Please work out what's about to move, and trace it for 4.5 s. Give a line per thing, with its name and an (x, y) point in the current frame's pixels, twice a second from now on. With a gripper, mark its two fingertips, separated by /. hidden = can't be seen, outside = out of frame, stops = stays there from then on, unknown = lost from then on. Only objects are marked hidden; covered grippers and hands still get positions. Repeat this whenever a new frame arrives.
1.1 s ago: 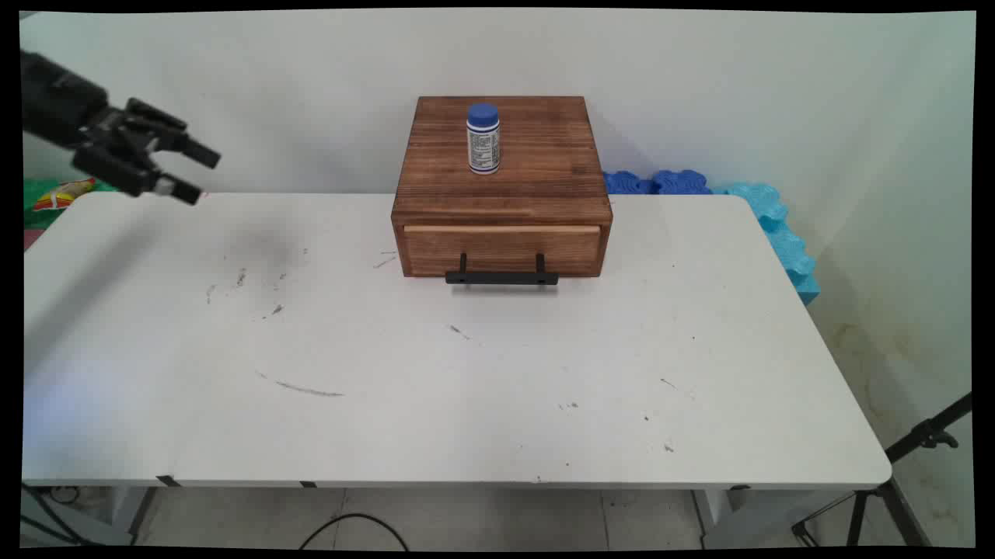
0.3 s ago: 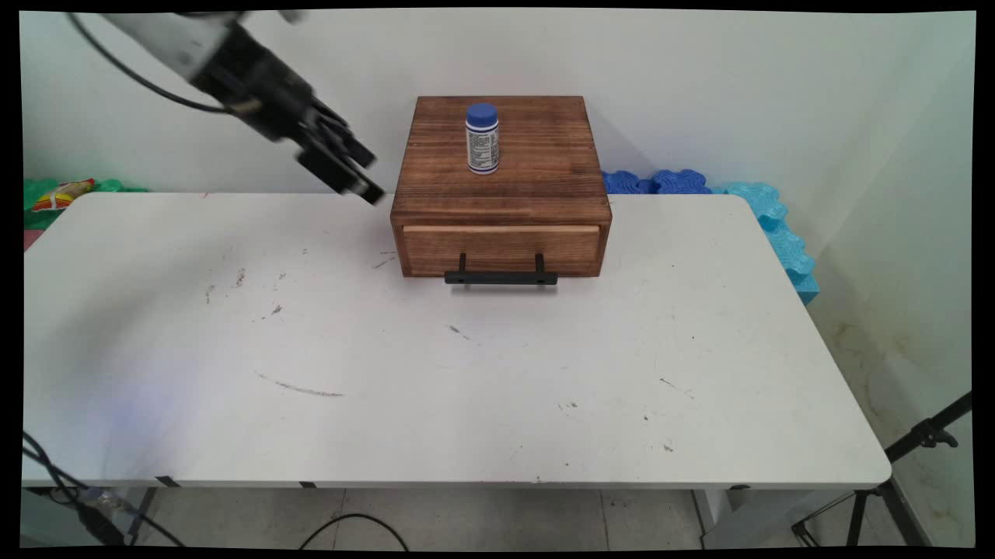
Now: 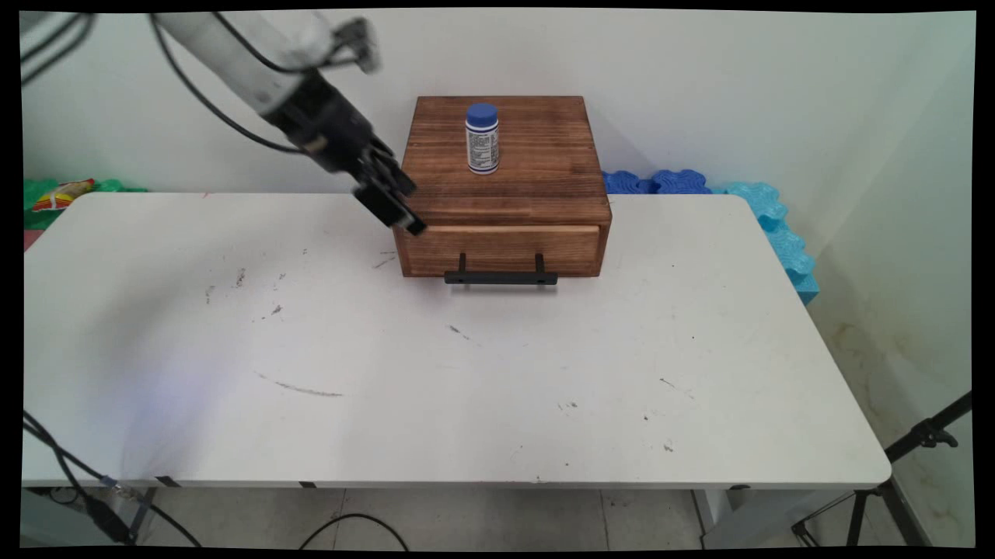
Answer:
wooden drawer with black handle: (502, 206) (502, 206) (502, 206) (502, 206) (502, 214) (502, 231) (502, 252) (502, 275) (502, 300) (502, 312)
black robot gripper: (421, 230)/(412, 189) (460, 276)/(462, 233) (497, 304)/(496, 259) (508, 321)/(502, 272) (515, 340)/(507, 288) (518, 366)/(510, 311) (518, 399)/(510, 339) (515, 438)/(508, 373) (513, 476)/(505, 408) (512, 494)/(504, 424)

